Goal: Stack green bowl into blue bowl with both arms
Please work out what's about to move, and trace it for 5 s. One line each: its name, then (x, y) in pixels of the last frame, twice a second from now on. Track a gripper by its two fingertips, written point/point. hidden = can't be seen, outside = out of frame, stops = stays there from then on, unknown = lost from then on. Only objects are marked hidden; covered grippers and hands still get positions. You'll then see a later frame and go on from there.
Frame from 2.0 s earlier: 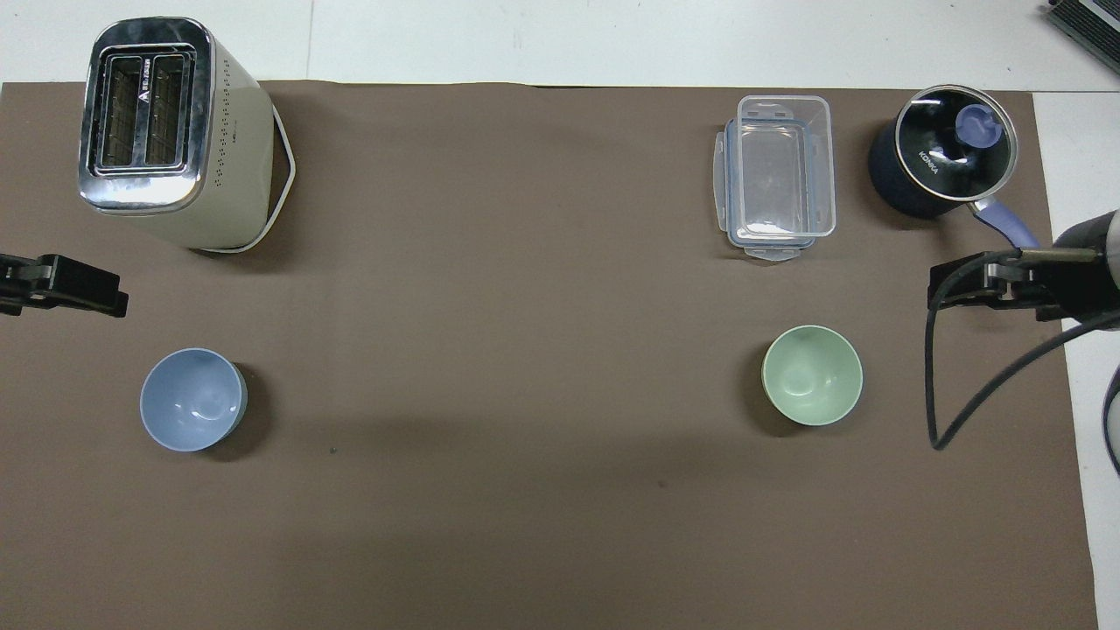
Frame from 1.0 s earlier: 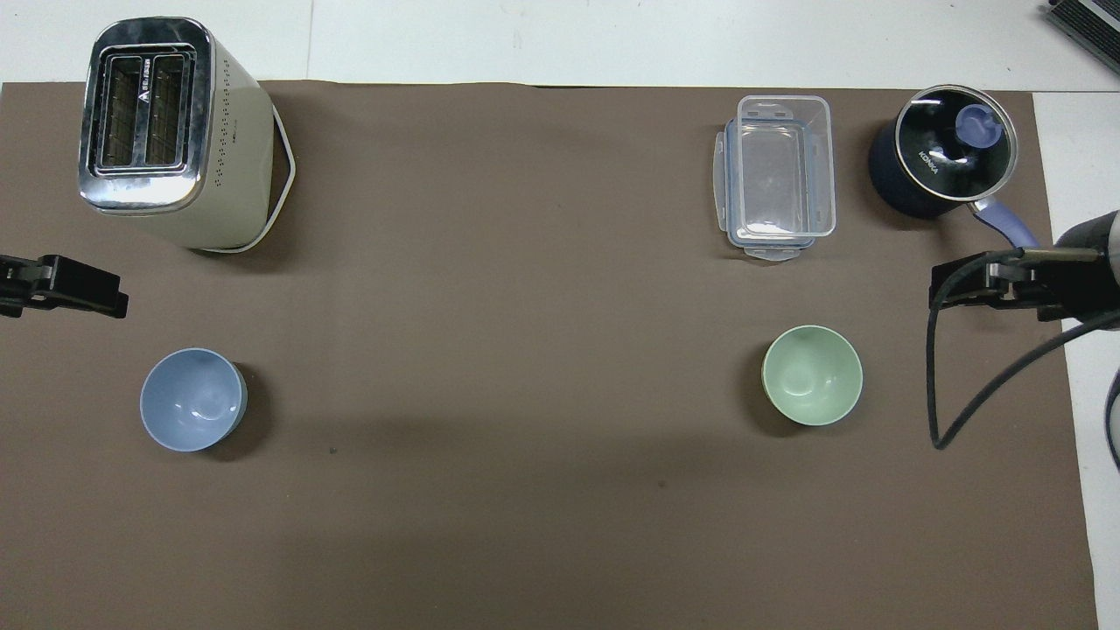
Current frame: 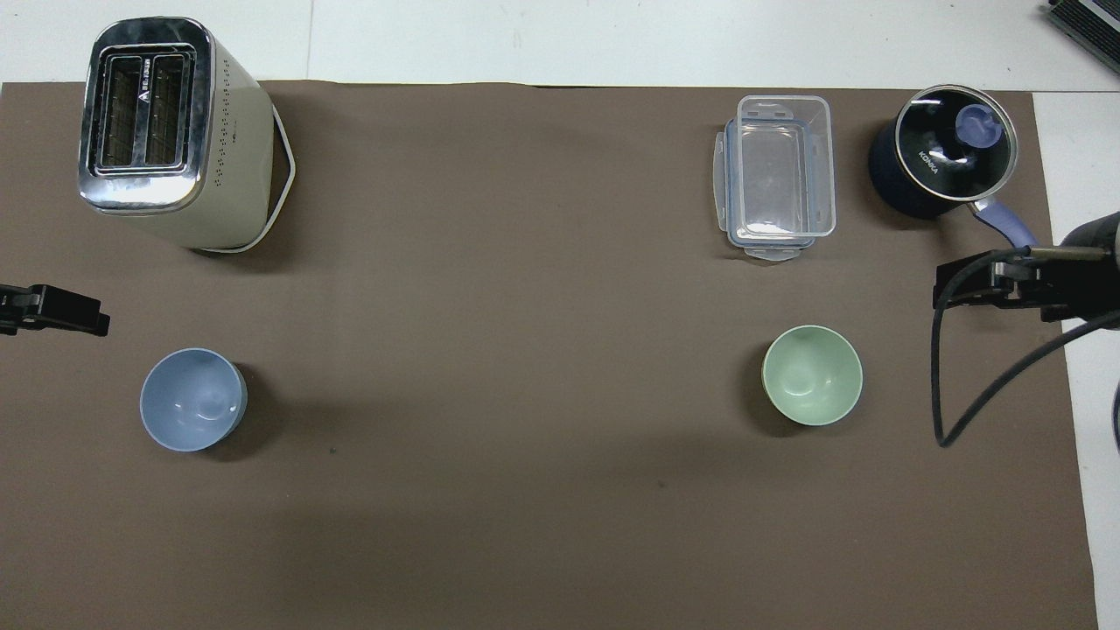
blue bowl: (193, 399) (193, 399) (193, 399) (193, 399) (193, 400) (200, 405) (187, 393) (197, 374) (268, 367) (383, 364) (473, 385)
robot's left gripper: (93, 322)/(7, 323) (108, 334)/(29, 333) (132, 351)/(59, 350) (164, 383)/(98, 383) (180, 409)/(131, 407) (163, 406)/(159, 406) (146, 391)/(142, 391) (143, 371)/(139, 371) (217, 364)/(213, 364) (335, 364)/(330, 364) (430, 384)/(426, 384)

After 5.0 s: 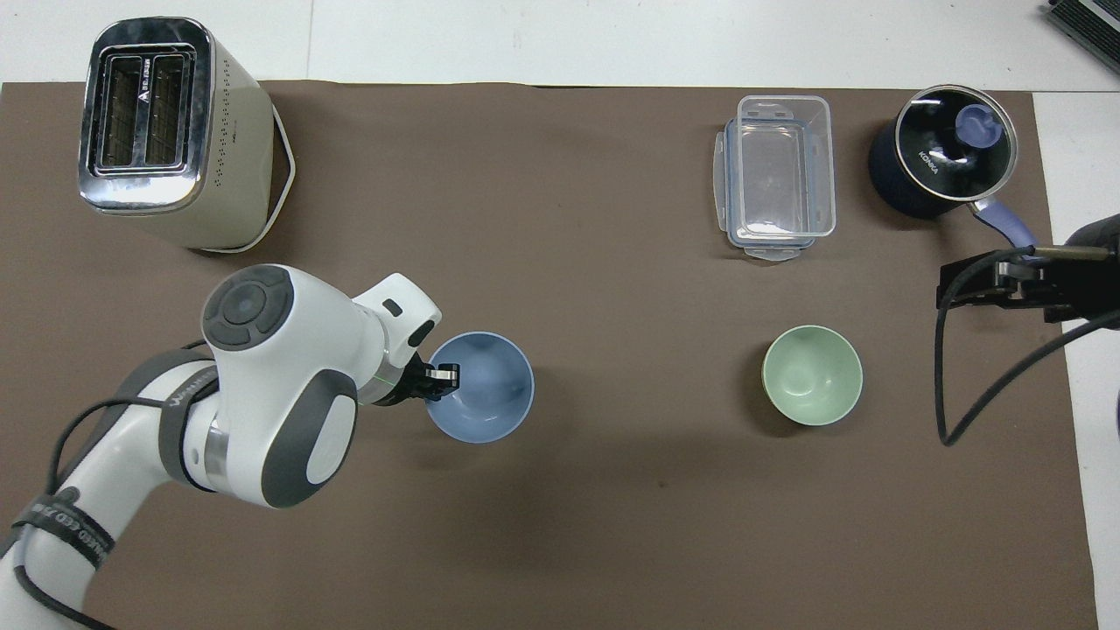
blue bowl: (479, 387) (518, 418) stops
robot's left gripper: (435, 386)/(431, 386) (477, 416)/(473, 416) (491, 403)/(447, 408) (408, 334)/(342, 348) (279, 286)/(205, 298) (173, 282)/(85, 289) (150, 296)/(57, 303) (146, 298)/(52, 305) (146, 299)/(51, 305) (134, 299)/(39, 307) (134, 299)/(39, 307)
robot's right gripper: (1054, 313)/(950, 302) (1054, 314)/(950, 302) (1054, 314)/(950, 302) (1054, 314)/(950, 302) (1054, 314)/(950, 302) (1036, 317)/(936, 306) (956, 332)/(873, 323) (921, 359)/(850, 349) (906, 375)/(840, 363) (894, 382)/(832, 372) (890, 382)/(835, 373)

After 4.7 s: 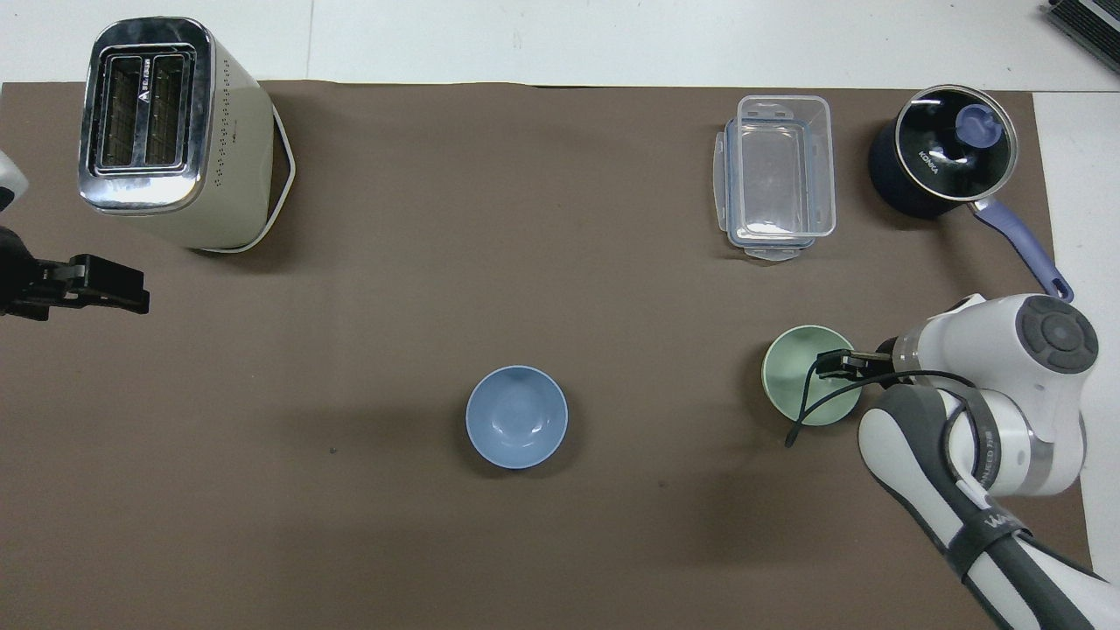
green bowl: (812, 374) (812, 374) (781, 371) (719, 387) (626, 411) (550, 421) (518, 422) stops
robot's right gripper: (895, 382)/(832, 372) (867, 380)/(840, 374) (848, 371)/(845, 371) (776, 388)/(772, 388) (672, 417)/(669, 418) (590, 421)/(586, 421) (574, 420)/(571, 420) (571, 409)/(568, 409) (570, 413)/(561, 414) (579, 408)/(553, 409) (678, 363)/(610, 354)

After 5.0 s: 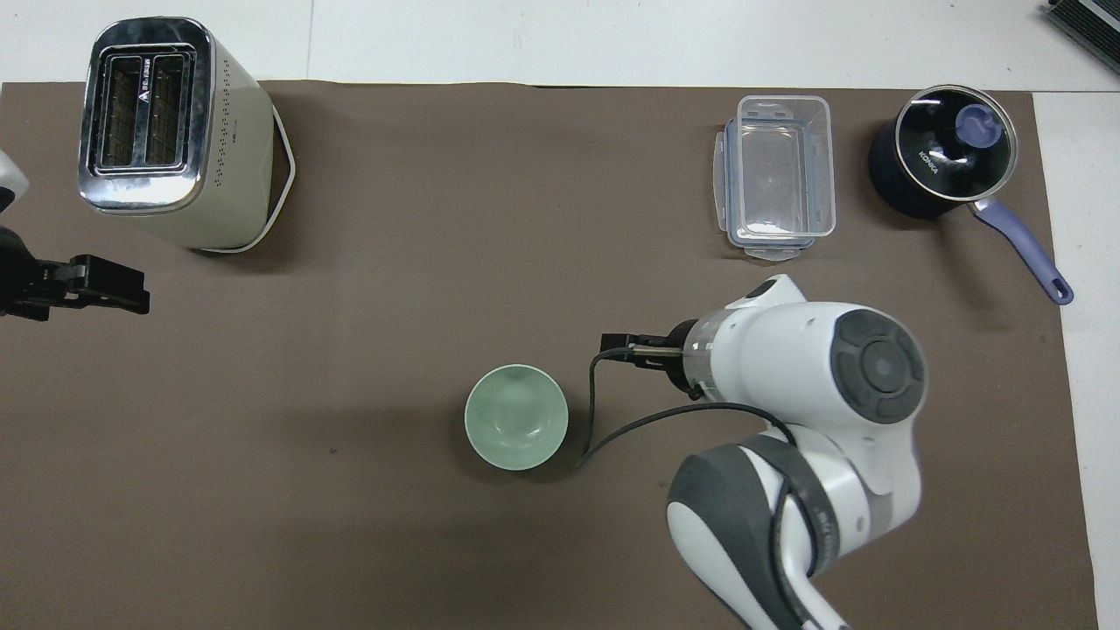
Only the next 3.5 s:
robot's right gripper: (687, 359)/(619, 350) (848, 313)/(772, 296) (1003, 290)/(910, 271) (1066, 280)/(960, 263) (1056, 289)/(951, 274) (1054, 308)/(949, 293) stops

